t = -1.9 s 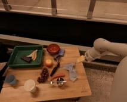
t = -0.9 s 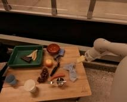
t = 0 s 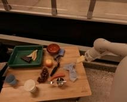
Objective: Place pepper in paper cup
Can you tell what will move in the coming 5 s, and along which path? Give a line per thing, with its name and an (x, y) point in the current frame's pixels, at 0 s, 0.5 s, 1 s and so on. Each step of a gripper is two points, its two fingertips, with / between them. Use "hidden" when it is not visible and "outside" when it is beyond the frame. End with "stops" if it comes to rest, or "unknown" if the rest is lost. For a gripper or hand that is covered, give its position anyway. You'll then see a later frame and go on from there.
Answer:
red chili pepper: (58, 76) (58, 76) (58, 76) (58, 76) (58, 76) (58, 76) (58, 76) (58, 76) (58, 76) (58, 74) (59, 72)
robot's right gripper: (78, 62)/(89, 60) (77, 61)/(87, 59) (65, 61)/(75, 57) (58, 68)/(66, 61) (57, 69)/(65, 62) (56, 73)/(64, 66) (56, 75)/(64, 68) (57, 77)/(65, 70) (58, 77)/(65, 71) (61, 75)/(63, 74) (63, 73)/(63, 73)

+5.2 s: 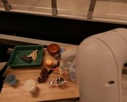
red chili pepper: (59, 71) (54, 66) (48, 63) (40, 63) (39, 65) (32, 69) (25, 71) (20, 76) (20, 78) (19, 79) (18, 81)
robot's right gripper: (63, 72)/(63, 72) (64, 67)/(64, 66) (54, 64)/(54, 63) (47, 64)/(48, 64) (47, 66)/(48, 65) (39, 71)/(40, 70) (34, 71)/(34, 71) (29, 78)/(29, 77) (28, 79)/(28, 79) (25, 83)/(27, 80) (24, 85)/(27, 80)

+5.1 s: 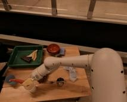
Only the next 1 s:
red chili pepper: (18, 81) (21, 84) (27, 86)

